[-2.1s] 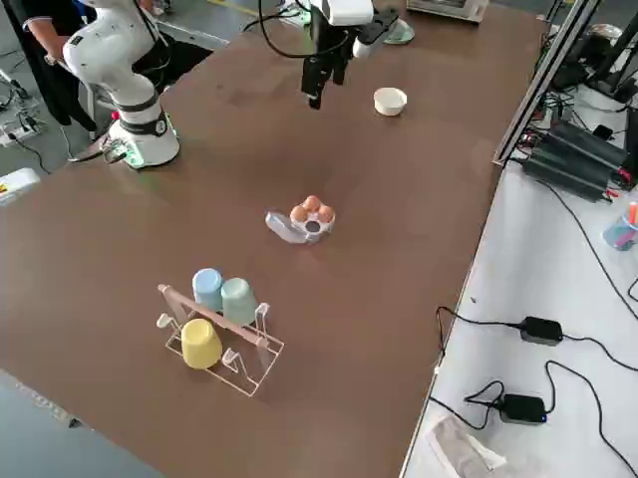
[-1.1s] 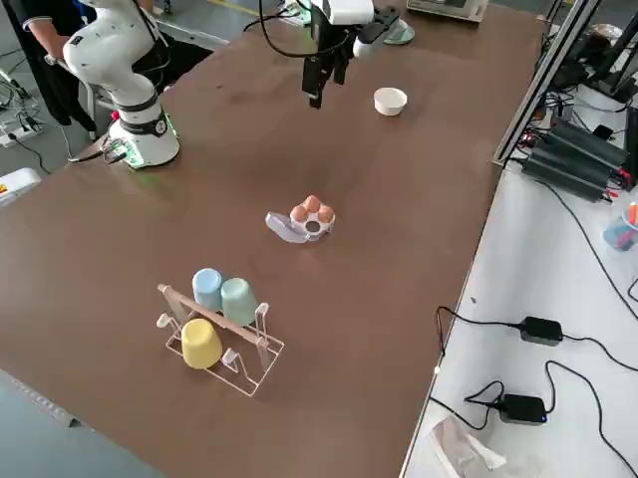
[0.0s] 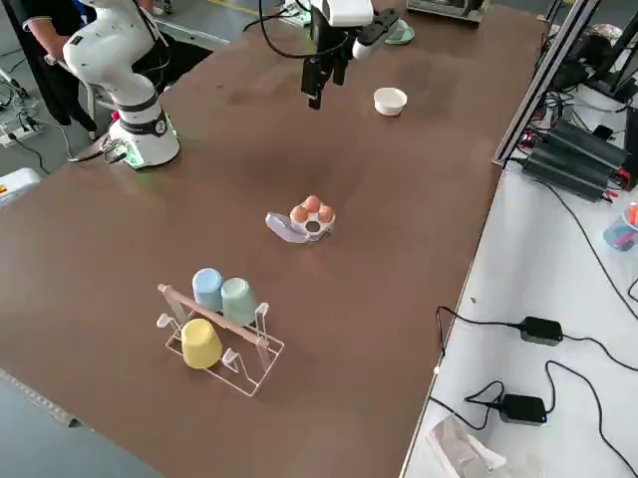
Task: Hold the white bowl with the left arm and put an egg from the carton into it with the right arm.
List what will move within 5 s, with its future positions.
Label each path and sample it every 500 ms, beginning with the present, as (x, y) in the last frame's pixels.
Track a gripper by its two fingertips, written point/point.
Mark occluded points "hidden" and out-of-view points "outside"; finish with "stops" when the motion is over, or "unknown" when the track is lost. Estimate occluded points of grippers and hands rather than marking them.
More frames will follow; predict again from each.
left gripper: (314, 108)/(338, 84) (321, 121)/(344, 98) (328, 135)/(350, 112) (330, 173)/(350, 149) (332, 211)/(350, 187) (329, 232)/(346, 209) (319, 230)/(337, 207) stops
right gripper: outside outside (403, 56)/(420, 72) (399, 65)/(416, 80) (394, 74)/(413, 89) (391, 81)/(410, 95) (388, 85)/(408, 99) stops

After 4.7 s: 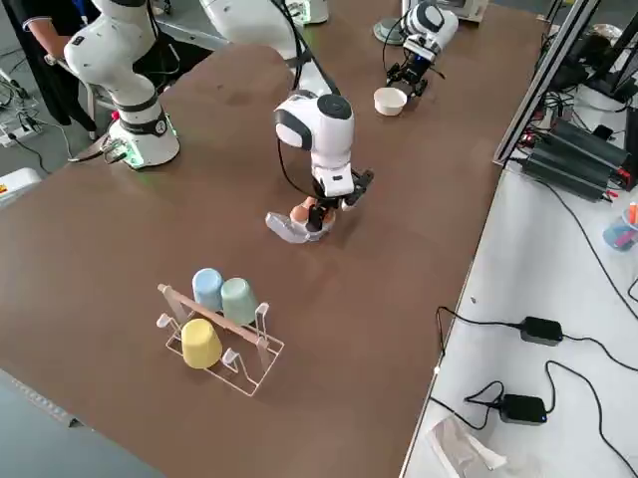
brown egg: (326, 214) (326, 214) (326, 214) (325, 215) (326, 213) (327, 208) (335, 197) (344, 187) (352, 174) (361, 157) (368, 140)
left gripper: (314, 229)/(332, 207) (314, 230)/(332, 208) (317, 227)/(331, 209) (320, 224)/(330, 210) (324, 221)/(328, 209) (328, 217)/(327, 203) (337, 206)/(335, 192) (346, 196)/(342, 182) (355, 183)/(350, 169) (364, 167)/(357, 153) (372, 149)/(364, 136)

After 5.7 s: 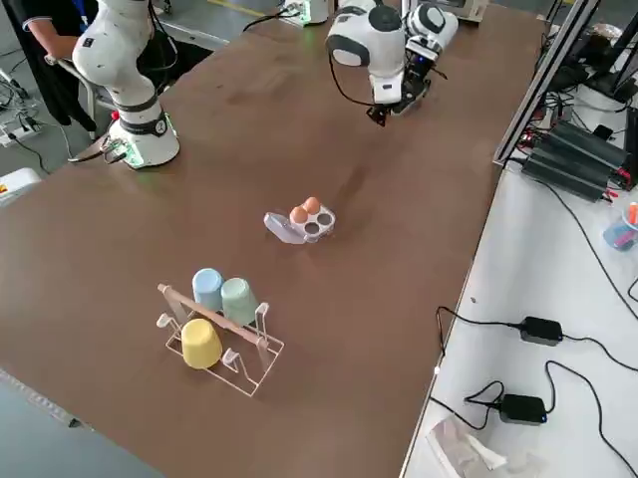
brown egg: (378, 116) (381, 106) (384, 96) (387, 90) (389, 94) (391, 99) hidden hidden hidden hidden (388, 106)
left gripper: (383, 124)/(373, 112) (386, 114)/(376, 102) (389, 103)/(379, 93) (393, 95)/(380, 86) (399, 98)/(379, 89) (405, 101)/(377, 91) (394, 111)/(383, 96) (380, 123)/(391, 102) (363, 121)/(375, 97) (346, 118)/(360, 93) (331, 115)/(348, 89)

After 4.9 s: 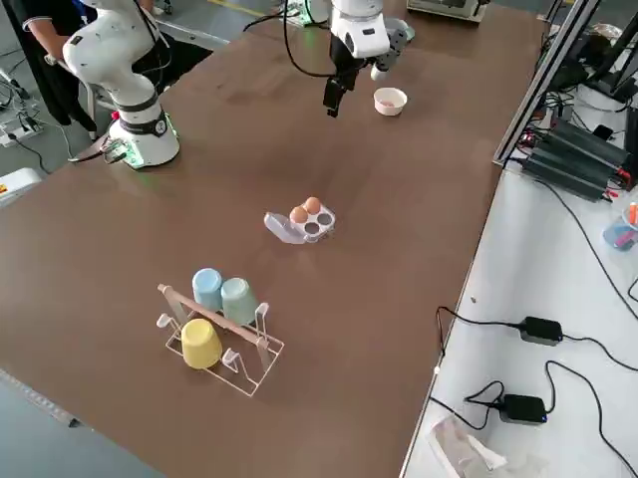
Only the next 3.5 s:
left gripper: (332, 116)/(348, 90) (329, 112)/(346, 86) (327, 108)/(344, 83) (326, 104)/(344, 80) (328, 99)/(347, 75) (330, 96)/(350, 72) (332, 93)/(352, 70) (333, 92)/(354, 68)

